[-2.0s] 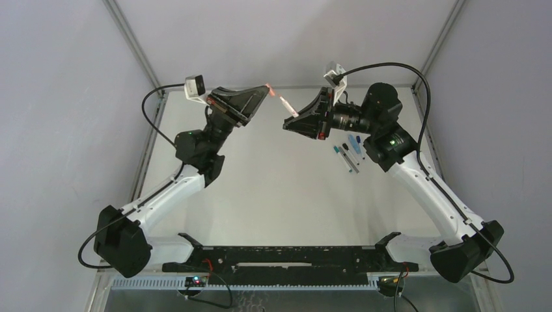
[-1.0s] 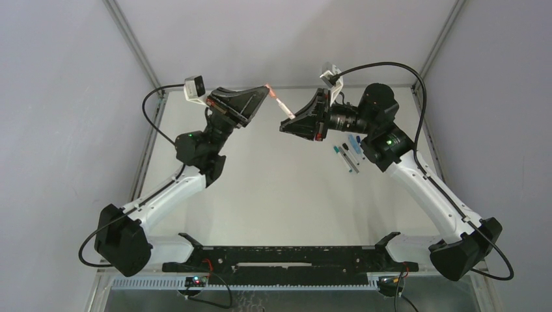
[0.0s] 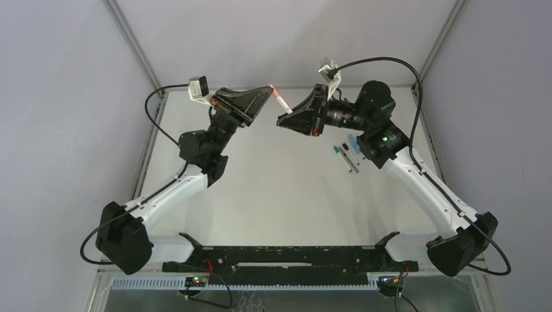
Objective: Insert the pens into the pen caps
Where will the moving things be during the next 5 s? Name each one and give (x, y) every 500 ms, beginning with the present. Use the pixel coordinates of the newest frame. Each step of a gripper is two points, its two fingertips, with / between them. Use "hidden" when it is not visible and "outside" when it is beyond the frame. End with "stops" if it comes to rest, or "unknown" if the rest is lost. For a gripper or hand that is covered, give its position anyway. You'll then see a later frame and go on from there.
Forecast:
white pen with orange tip: (285, 105) (285, 103) (284, 97) (287, 102) (286, 109) (284, 112) (284, 111) (284, 112) (284, 110) (283, 98) (282, 86)
orange pen cap: (274, 91) (275, 89) (274, 84) (278, 89) (276, 99) (274, 102) (274, 101) (274, 102) (273, 99) (271, 88) (269, 77)
robot's left gripper: (271, 89)/(271, 89) (272, 87)/(273, 87) (279, 95)/(280, 96) (269, 97)/(272, 110) (263, 84)/(262, 96) (268, 83)/(266, 89) (272, 85)/(270, 89) (275, 88)/(275, 89) (276, 87)/(276, 88) (271, 74)/(271, 75) (272, 66)/(273, 66)
robot's right gripper: (277, 122)/(278, 119) (277, 118)/(279, 115) (277, 113)/(278, 110) (282, 118)/(282, 114) (282, 127)/(282, 124) (279, 130)/(279, 127) (278, 128)/(278, 125) (277, 129)/(277, 125) (277, 128)/(277, 125) (273, 112)/(274, 109) (274, 104)/(274, 102)

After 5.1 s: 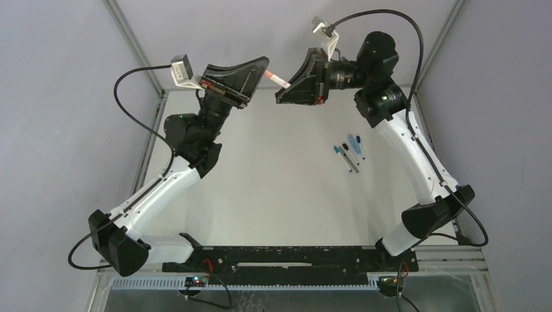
white pen with orange tip: (281, 83) (287, 86) (283, 99) (302, 112) (328, 132) (348, 144) (356, 147) (356, 149) stops
orange pen cap: (268, 74) (273, 80) (275, 88) (296, 100) (323, 121) (342, 135) (350, 139) stops
robot's left gripper: (273, 63)/(273, 64) (275, 71)/(275, 72) (290, 89)/(289, 91) (281, 103)/(286, 110) (266, 112)/(280, 119) (265, 116)/(279, 122) (265, 119)/(279, 125) (265, 120)/(279, 125) (265, 120)/(279, 125) (249, 113)/(264, 116) (180, 103)/(202, 96)
robot's right gripper: (276, 98)/(275, 95) (280, 100)/(280, 97) (275, 117)/(275, 114) (294, 127)/(294, 125) (323, 149)/(325, 147) (347, 156)/(349, 155) (353, 156)/(356, 155) (354, 154)/(357, 153) (353, 157)/(358, 155) (369, 132)/(390, 125) (399, 90)/(430, 85)

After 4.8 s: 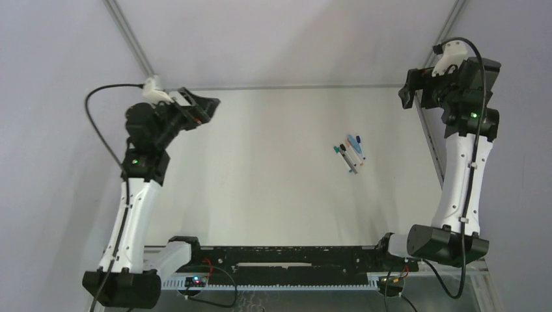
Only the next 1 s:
robot's left gripper: (201, 106)/(219, 100) (159, 105)/(185, 99) (153, 114)/(181, 108)
robot's right gripper: (399, 91)/(429, 86) (402, 80)/(433, 80) (401, 78)/(431, 80)

